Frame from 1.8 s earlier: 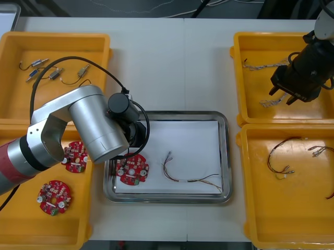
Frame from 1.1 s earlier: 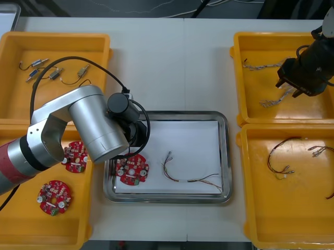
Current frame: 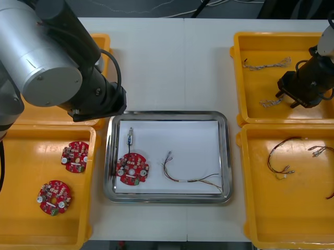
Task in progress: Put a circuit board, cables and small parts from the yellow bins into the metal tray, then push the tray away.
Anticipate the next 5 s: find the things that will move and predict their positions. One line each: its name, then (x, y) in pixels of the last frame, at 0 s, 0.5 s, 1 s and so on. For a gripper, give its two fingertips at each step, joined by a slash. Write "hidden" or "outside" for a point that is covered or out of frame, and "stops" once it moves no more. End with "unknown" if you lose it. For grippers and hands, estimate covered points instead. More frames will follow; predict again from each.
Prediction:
twisted white and blue cable: (282, 96) (282, 96) (284, 95) (292, 84) (285, 67) (276, 77) (247, 94) (229, 111) (213, 128) (200, 137) (190, 141)
robot's left gripper: (121, 111)/(102, 115) (97, 101)/(78, 100) (79, 93)/(61, 92) (77, 89)/(60, 86) (81, 84)/(65, 81) (82, 89)/(66, 87) (81, 94)/(67, 88) (87, 97)/(73, 91) (88, 99)/(75, 93) (88, 101)/(76, 96) (83, 99)/(79, 98)
robot's right gripper: (278, 97)/(290, 106) (280, 101)/(286, 105) (283, 97)/(283, 98) (294, 82)/(295, 82) (286, 64)/(287, 64) (278, 75)/(278, 75) (251, 91)/(251, 91) (235, 112)/(235, 111) (210, 127)/(210, 126) (202, 134)/(202, 133) (190, 139)/(190, 138)

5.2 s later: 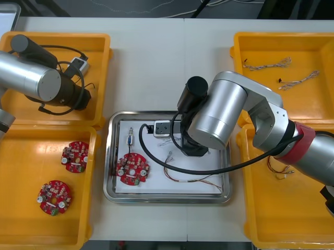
small brass solenoid with lead: (82, 95) (84, 96) (88, 96) (92, 95) (96, 94) (109, 106) (120, 116) hidden hidden hidden hidden
robot's left gripper: (83, 99)/(79, 98) (85, 102)/(81, 101) (75, 99)/(71, 98) (81, 99)/(76, 98) (98, 107)/(93, 107) (115, 120)/(110, 120) (121, 127)/(116, 127) (135, 135)/(130, 135) (142, 139)/(137, 139) (146, 144)/(141, 144) (149, 141)/(145, 141)
robot's right gripper: (187, 141)/(187, 137) (192, 144)/(192, 128) (201, 131)/(204, 114) (216, 110)/(227, 97) (231, 85)/(249, 79) (268, 78)/(288, 78) (294, 97)/(314, 99) (307, 125)/(327, 129) (307, 130)/(327, 134) (310, 136)/(331, 140) (305, 139)/(325, 143)

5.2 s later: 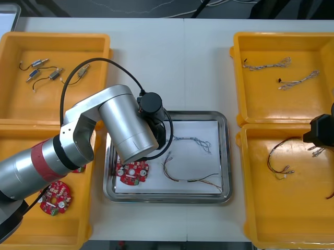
robot's left gripper: (150, 141)/(145, 141) (146, 142)/(141, 141) (150, 141)/(137, 141) (149, 139)/(132, 140) (135, 122)/(116, 125) (99, 117)/(79, 119) (43, 125)/(22, 125) (18, 137)/outside (22, 131)/(1, 131) (21, 134)/outside (20, 136)/outside
robot's right gripper: (305, 140)/(325, 144) (305, 140)/(325, 144) (305, 141)/(325, 144) (304, 141)/(325, 144) (289, 138)/(309, 139) (244, 140)/(261, 134) (201, 148)/(215, 136) (168, 163)/(177, 147) (168, 188)/(172, 170) (164, 197)/(166, 178) (166, 201)/(168, 183)

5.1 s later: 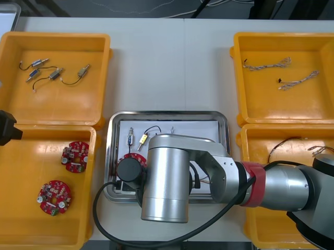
metal tray with white liner: (168, 157) (168, 157) (168, 157) (168, 157) (168, 157) (168, 155) (168, 152) (169, 135) (171, 119) (173, 104) (174, 89)
round red circuit board: (133, 169) (133, 169) (133, 169) (133, 169) (133, 169) (133, 167) (133, 164) (135, 148) (137, 132) (140, 116) (142, 100)
multicoloured wire harness: (189, 173) (189, 173) (189, 173) (189, 173) (189, 173) (189, 172) (189, 168) (191, 151) (192, 135) (193, 119) (194, 104)
twisted white and blue cable: (184, 140) (184, 140) (184, 140) (184, 140) (184, 140) (184, 139) (185, 135) (185, 120) (187, 105) (189, 91) (190, 78)
small blue solenoid with lead: (129, 143) (129, 143) (129, 143) (129, 143) (129, 143) (130, 141) (130, 138) (132, 124) (135, 109) (138, 94) (141, 80)
small brass solenoid with lead: (146, 137) (146, 137) (146, 137) (146, 137) (146, 137) (146, 136) (146, 133) (148, 118) (151, 103) (154, 89) (156, 74)
robot's right gripper: (166, 202)/(167, 183) (165, 204)/(166, 185) (167, 208)/(168, 189) (168, 210)/(169, 191) (168, 210)/(169, 193) (167, 204)/(168, 198) (168, 200)/(168, 194) (171, 179)/(171, 174) (173, 160)/(173, 155) (174, 142)/(174, 138) (174, 126)/(174, 122)

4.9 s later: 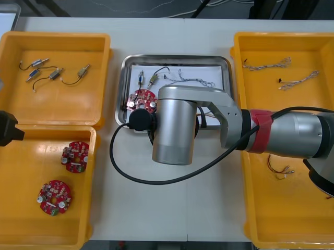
metal tray with white liner: (174, 92) (173, 79) (172, 68) (171, 59) stops
round red circuit board: (142, 103) (143, 90) (141, 80) (140, 71) stops
multicoloured wire harness: (194, 107) (193, 93) (191, 81) (190, 72) stops
twisted white and blue cable: (190, 80) (188, 68) (186, 56) (184, 48) (184, 47) (185, 47) hidden (185, 47) stops
small blue solenoid with lead: (140, 83) (140, 70) (138, 59) (137, 51) stops
small brass solenoid with lead: (156, 77) (155, 65) (153, 55) (152, 47) (152, 46) (153, 45) hidden (153, 45) stops
robot's right gripper: (175, 129)/(175, 125) (175, 116)/(175, 111) (172, 103)/(172, 99) (171, 92)/(171, 89) (173, 97)/(173, 82) (175, 101)/(174, 85) (171, 94)/(175, 76) (201, 82)/(215, 70) (251, 76)/(270, 69) (301, 92)/(322, 90) (322, 114)/outside

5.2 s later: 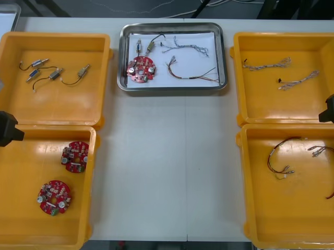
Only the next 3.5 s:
robot's right gripper: (321, 120)/outside (314, 140)/outside (314, 150)/outside (313, 150)/(333, 150) stops

